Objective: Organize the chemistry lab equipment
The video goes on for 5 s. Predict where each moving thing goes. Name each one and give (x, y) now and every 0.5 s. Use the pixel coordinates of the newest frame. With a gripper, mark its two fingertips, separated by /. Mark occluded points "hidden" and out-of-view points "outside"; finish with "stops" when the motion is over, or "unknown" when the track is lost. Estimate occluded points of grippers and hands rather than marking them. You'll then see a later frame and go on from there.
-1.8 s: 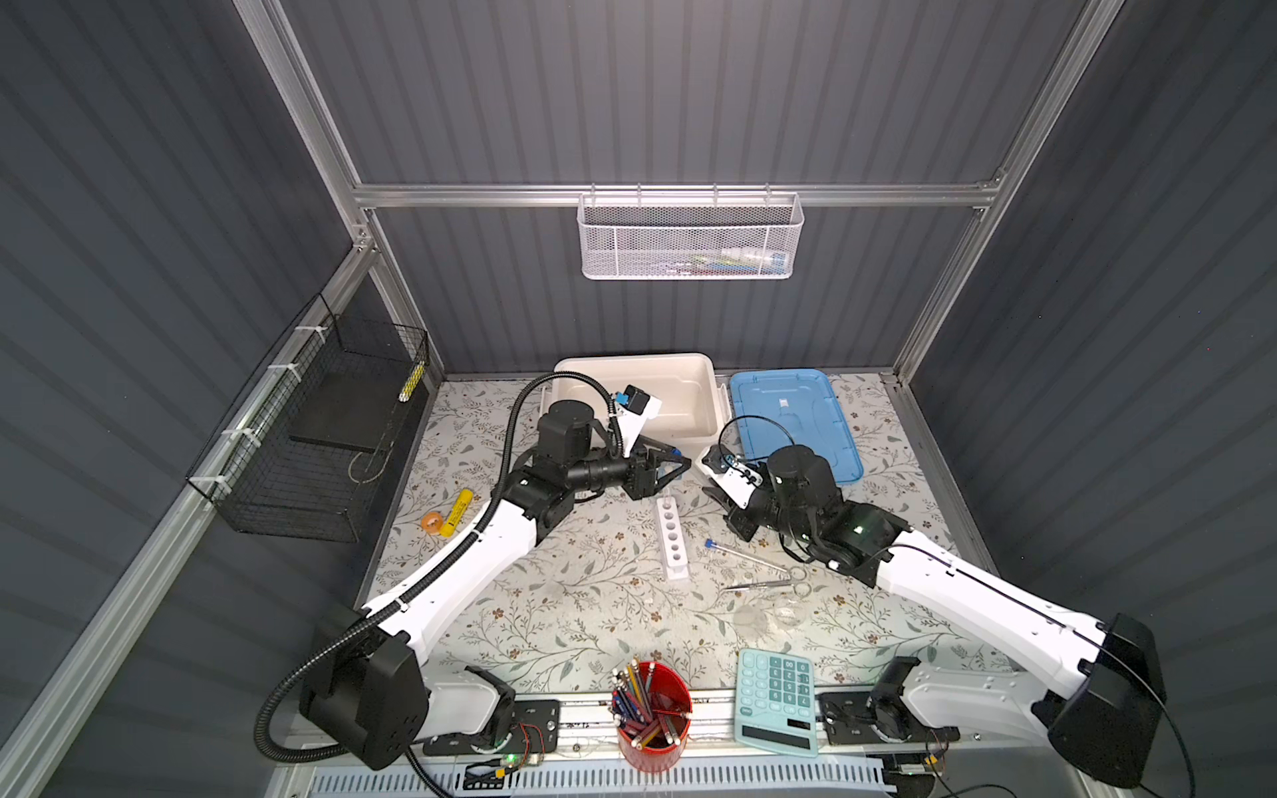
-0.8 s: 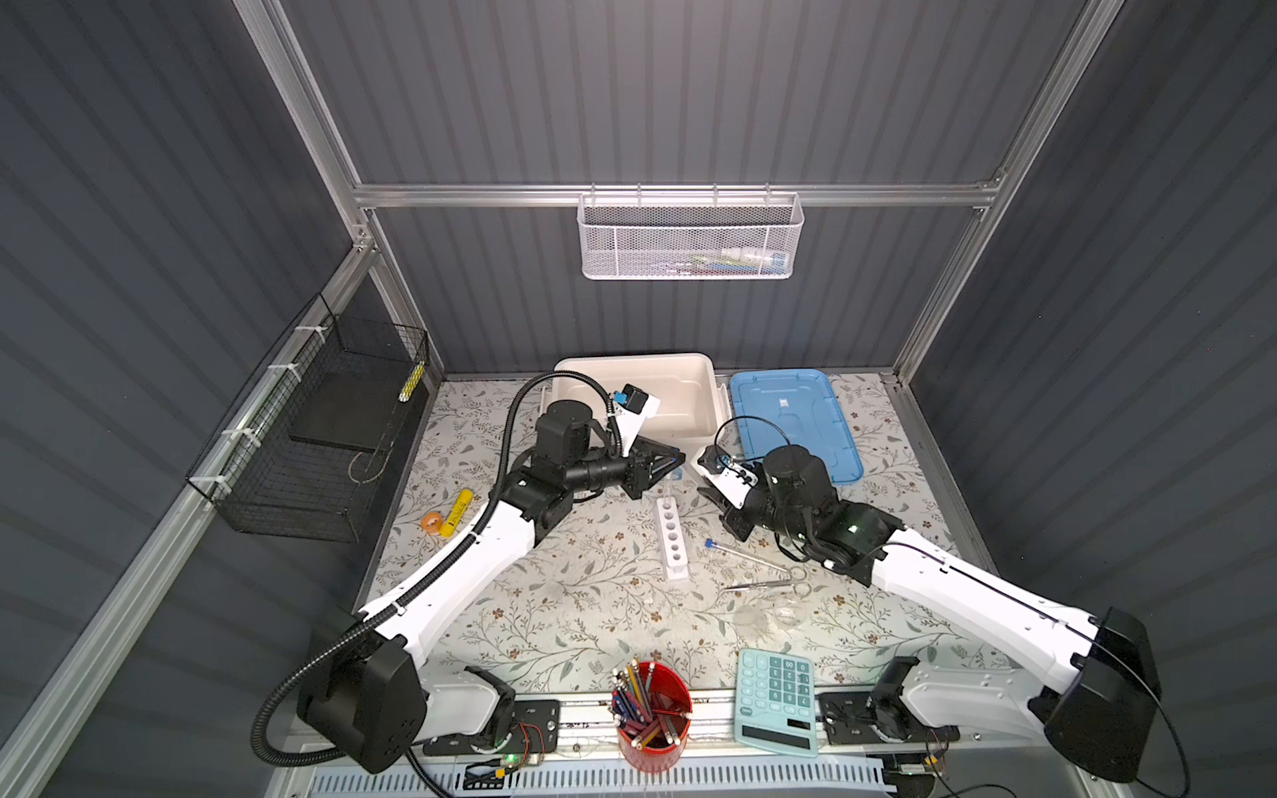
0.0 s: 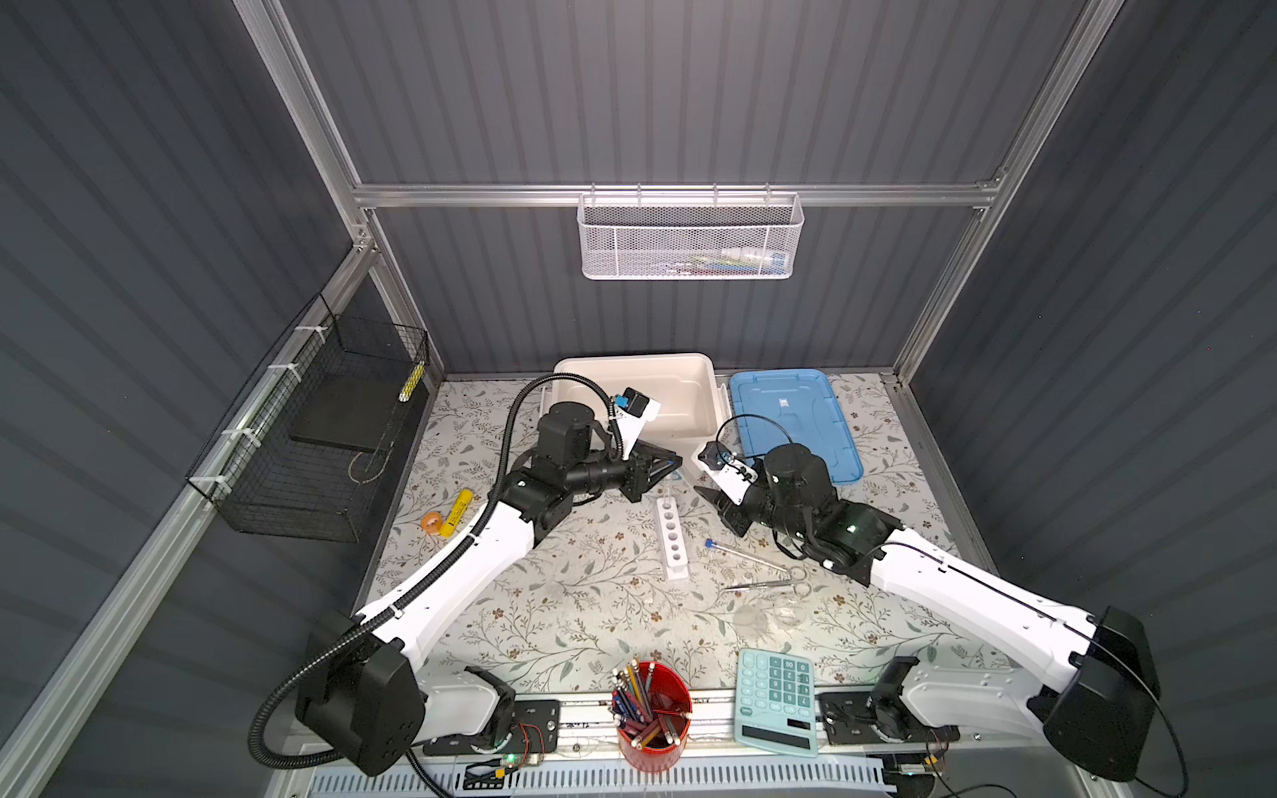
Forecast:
blue-capped test tube: (700, 485) (678, 481) (668, 491) (666, 487) (666, 489) stops
robot's right gripper: (696, 488)/(707, 472) (732, 467)/(749, 451) (740, 468)/(759, 454) stops

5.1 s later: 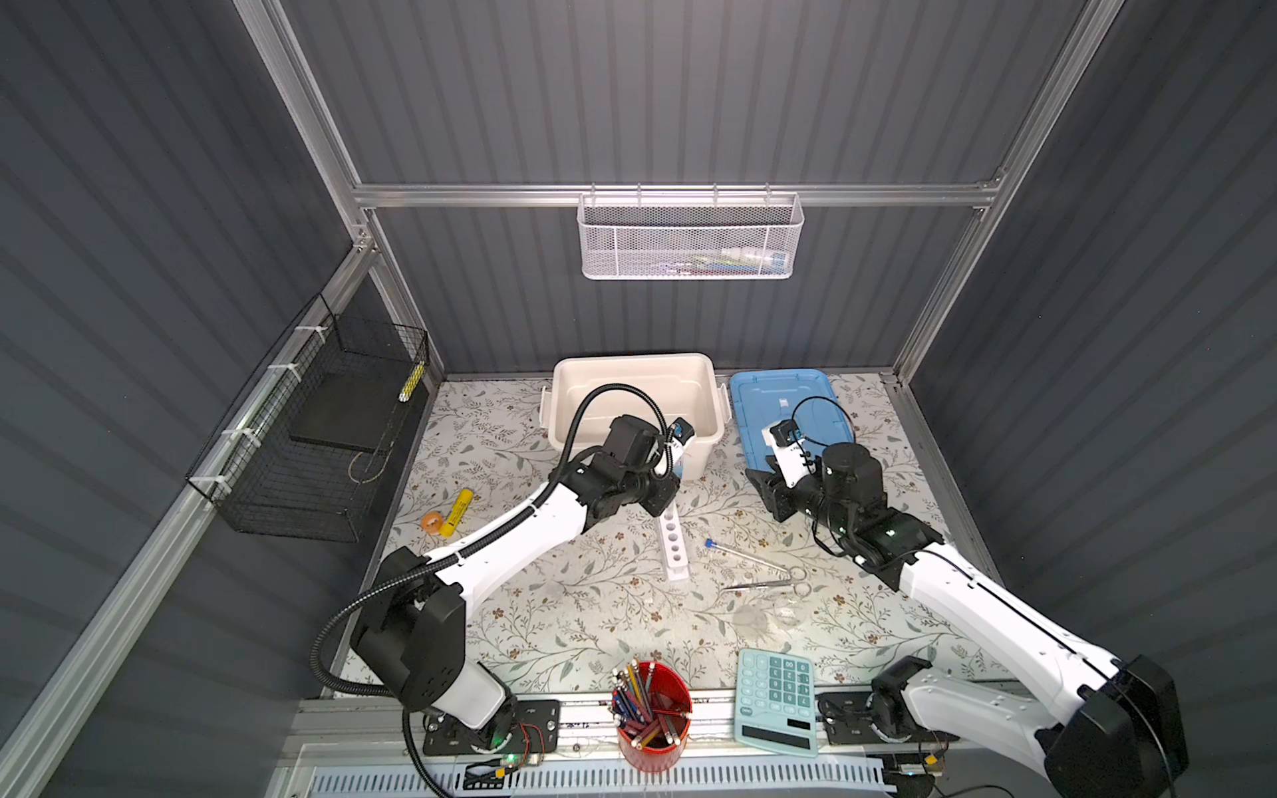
robot's left gripper: (673, 476)/(678, 480) (673, 476)/(677, 480) (670, 475)/(680, 484) (666, 469)/(685, 487) (657, 447)/(684, 472) (603, 427)/(637, 444) (592, 420)/(625, 433) stops
robot's right gripper: (748, 472)/(765, 459) (746, 472)/(763, 460) (746, 473)/(763, 461) (746, 477)/(764, 465) (755, 496)/(772, 481) (764, 524)/(779, 508) (762, 546)/(774, 531) (760, 564)/(770, 549) (755, 565)/(763, 553) (752, 560)/(756, 554) (751, 548)/(755, 543)

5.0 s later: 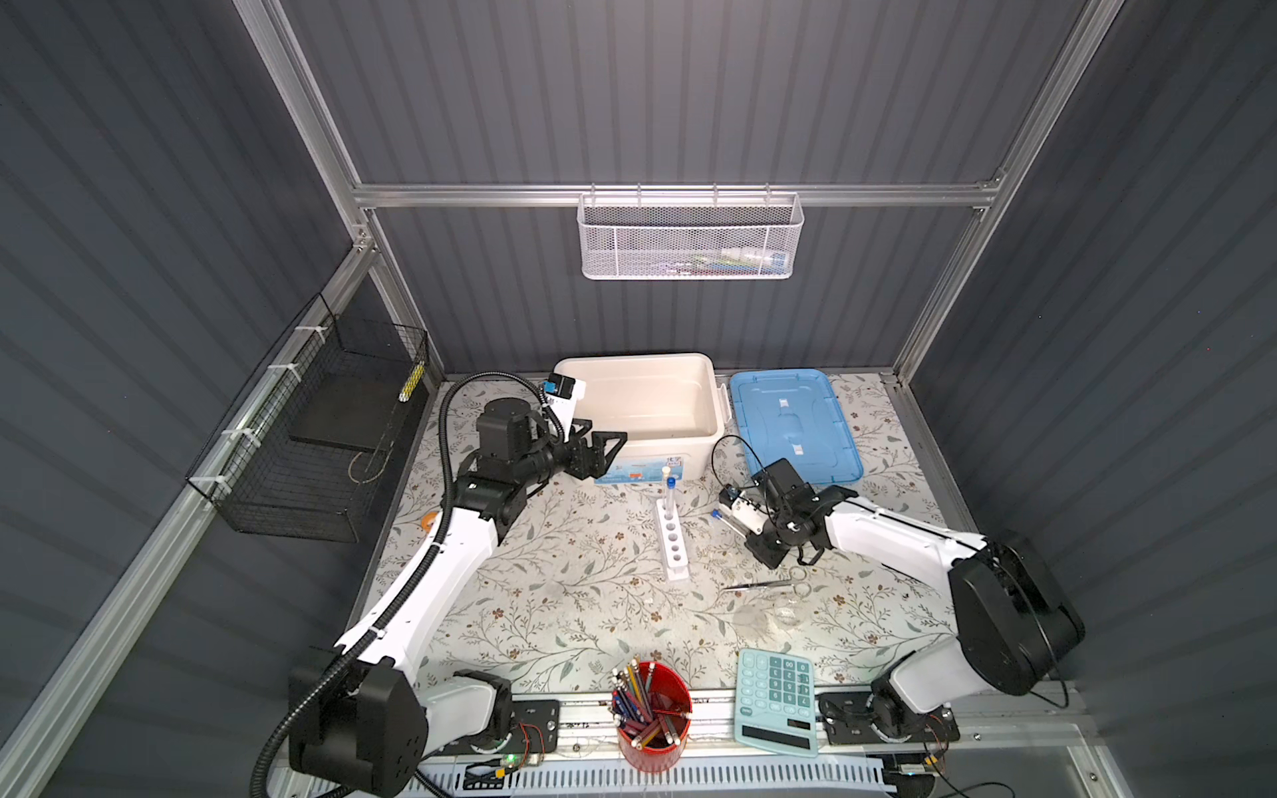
blue-capped test tube: (748, 537) (752, 505) (724, 497) (710, 489) (708, 489) (706, 489) (703, 487) (678, 500) (669, 504) stops
robot's left gripper: (592, 423)/(624, 435) (611, 423)/(638, 437) (664, 443)/(685, 460) (679, 452)/(693, 465) (682, 455)/(690, 463) (684, 458)/(688, 461) (682, 459)/(685, 462) (668, 468)/(673, 472) stops
robot's right gripper: (751, 548)/(755, 543) (755, 518)/(759, 514) (728, 509)/(732, 504) (716, 496)/(720, 490) (713, 497)/(716, 492) (710, 498)/(713, 493) (705, 497)/(716, 480) (743, 478)/(759, 463) stops

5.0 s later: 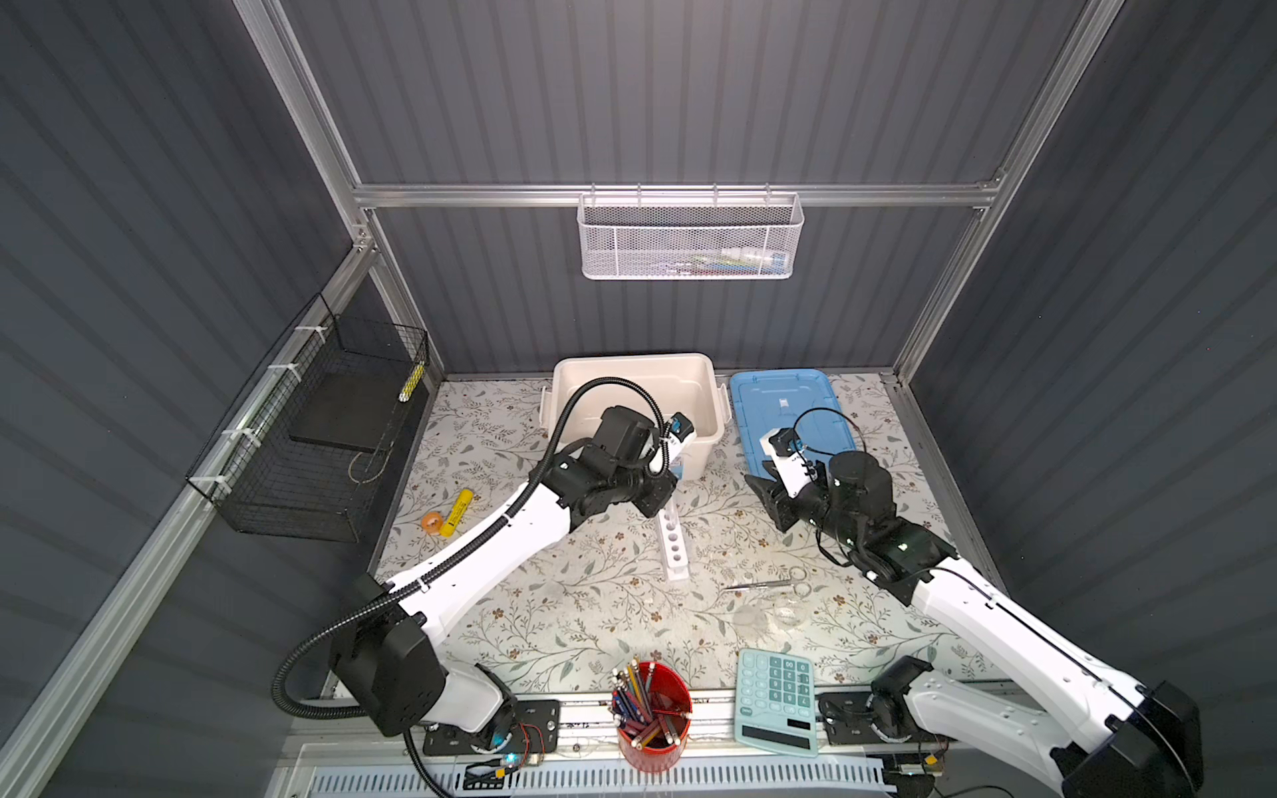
robot's left gripper: (671, 476)/(675, 481) (674, 481)/(678, 485) (671, 480)/(676, 485) (672, 492)/(677, 497) (675, 493)/(680, 499) (673, 491)/(682, 502) (662, 471)/(689, 501) (653, 443)/(686, 475) (608, 418)/(645, 435) stops
robot's right gripper: (747, 477)/(762, 464) (746, 478)/(760, 466) (746, 477)/(761, 465) (747, 478)/(761, 466) (747, 478)/(761, 466) (747, 479)/(762, 467) (755, 509)/(769, 496) (777, 520)/(794, 510) (769, 565)/(788, 557) (755, 599)/(775, 588) (747, 604)/(763, 595)

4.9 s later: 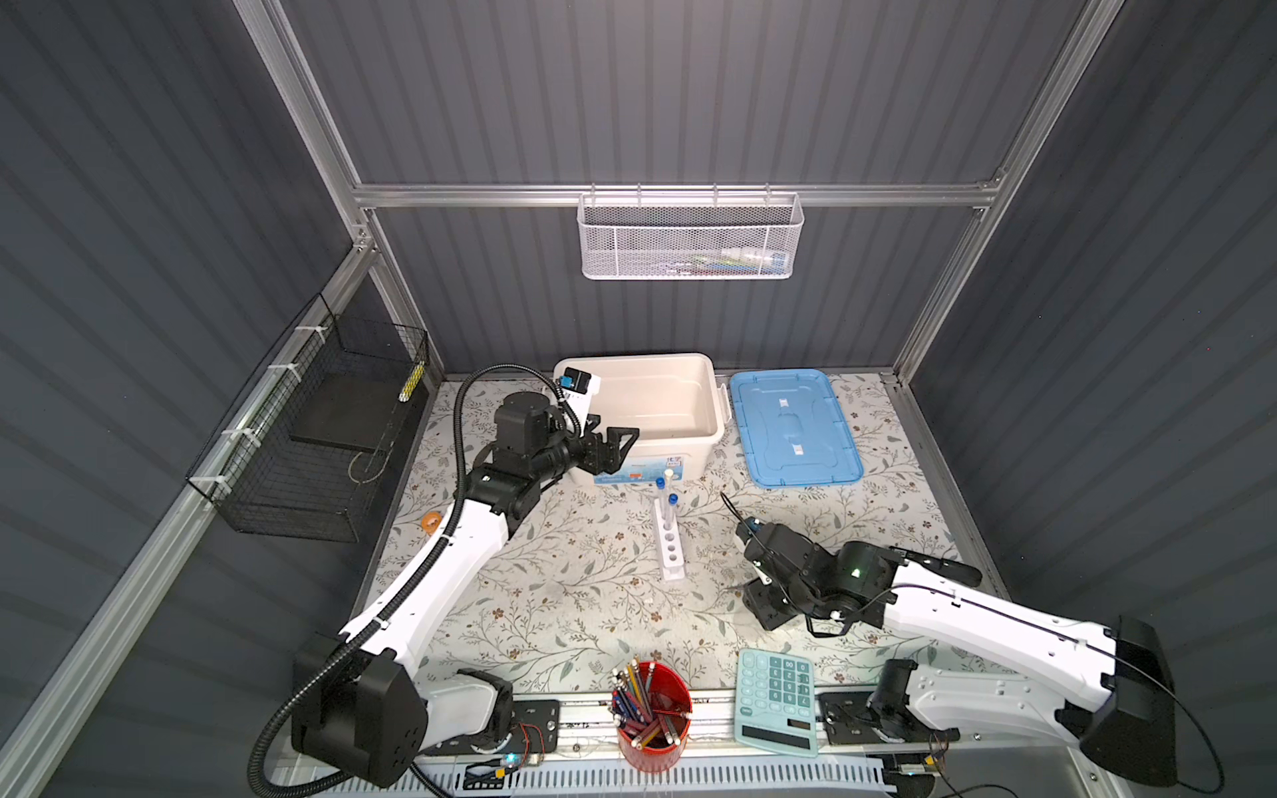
clear plastic beaker: (752, 620) (752, 620) (752, 616) (759, 547) (739, 448) (701, 405) (670, 401) (663, 417) stops
robot's left gripper: (601, 419)/(636, 432) (597, 418)/(632, 430) (597, 418)/(632, 430) (593, 419)/(629, 430) (586, 421)/(624, 431) (573, 420)/(612, 426) (566, 417)/(605, 421) stops
robot's right gripper: (746, 602)/(764, 592) (747, 608)/(756, 603) (749, 604)/(752, 603) (754, 547)/(757, 545) (735, 425)/(738, 424) (697, 381)/(700, 380) (668, 384)/(670, 382) (658, 404)/(660, 403) stops

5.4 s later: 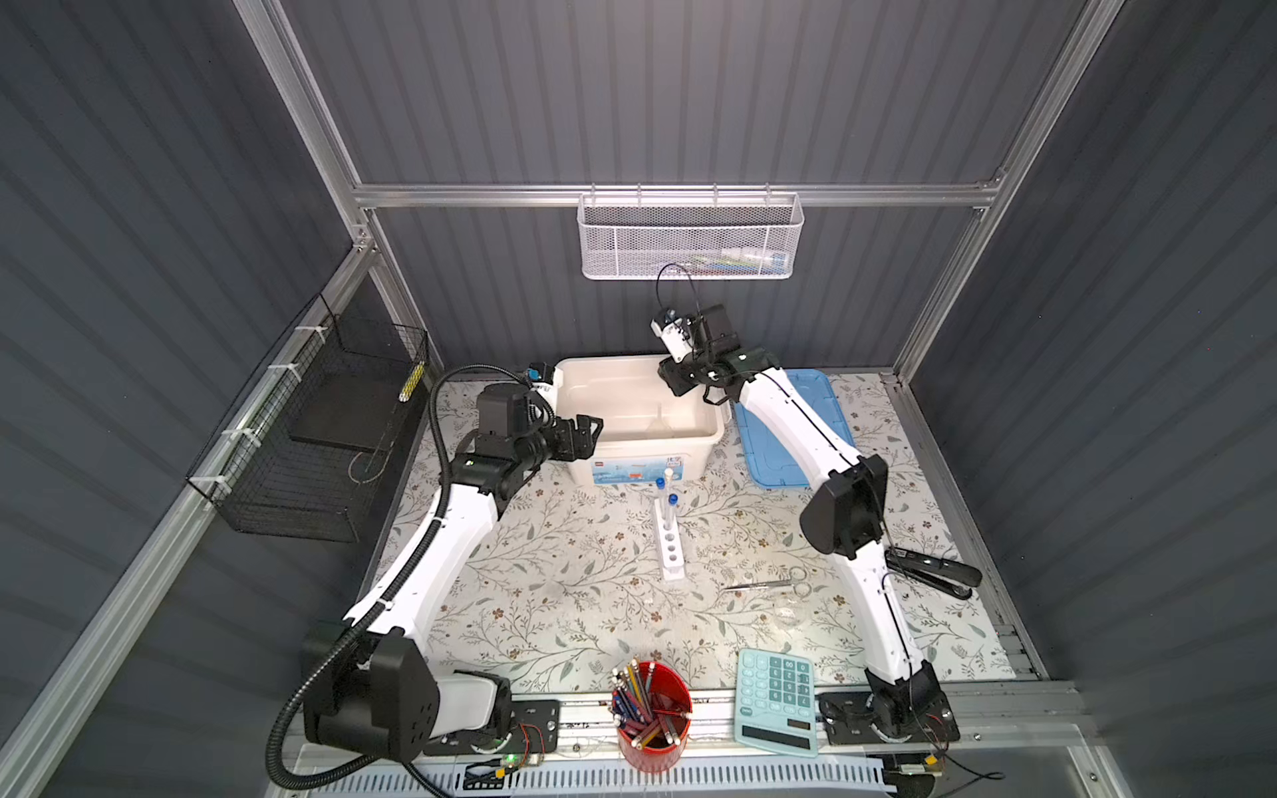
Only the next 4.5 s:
small clear cup: (786, 612) (786, 612) (786, 612) (786, 612) (786, 612) (783, 607) (778, 600) (768, 543) (774, 533) (776, 533)
robot's left gripper: (561, 420)/(599, 423) (564, 413)/(602, 418) (577, 404)/(613, 412) (579, 403)/(614, 412) (579, 403)/(614, 412) (581, 404)/(615, 413) (593, 413)/(626, 424) (607, 422)/(641, 435) (644, 428)/(679, 450) (745, 476)/(782, 499)
robot's right gripper: (658, 374)/(671, 365) (721, 398)/(741, 389) (803, 543)/(826, 543) (793, 600)/(814, 603) (789, 610)/(807, 613) (791, 611)/(796, 612) (790, 599)/(792, 599) (776, 541)/(782, 541) (775, 522)/(786, 522) (857, 488)/(873, 494)

